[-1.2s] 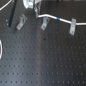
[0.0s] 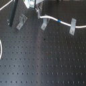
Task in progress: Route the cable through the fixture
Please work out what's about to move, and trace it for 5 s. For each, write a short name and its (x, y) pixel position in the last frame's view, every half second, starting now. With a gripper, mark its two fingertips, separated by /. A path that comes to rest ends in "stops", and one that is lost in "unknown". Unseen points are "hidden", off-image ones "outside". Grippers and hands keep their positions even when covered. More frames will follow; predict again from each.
white cable with colored tape: (47, 17) (46, 20) (44, 20) (46, 18) (48, 19) (47, 18) (47, 17) (47, 17) (47, 17) (47, 18) (47, 20)
robot gripper: (39, 18)/(40, 17) (40, 17)/(42, 16) (40, 14)/(42, 13) (43, 12)/(45, 11) (46, 12)/(47, 11) (43, 12)/(45, 11) (42, 12)/(44, 11) (42, 13)/(44, 13) (42, 15)/(43, 14) (42, 15)/(44, 14) (41, 19)/(43, 19)

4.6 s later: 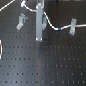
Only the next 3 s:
white cable with colored tape: (47, 18) (47, 19) (46, 18) (46, 17) (46, 17) (45, 17) (44, 18)
robot gripper: (42, 15)/(44, 14) (41, 19)/(43, 19) (41, 20)/(43, 19) (41, 20)/(43, 19) (42, 21)/(43, 20) (40, 22)/(42, 21) (38, 22)/(40, 21)

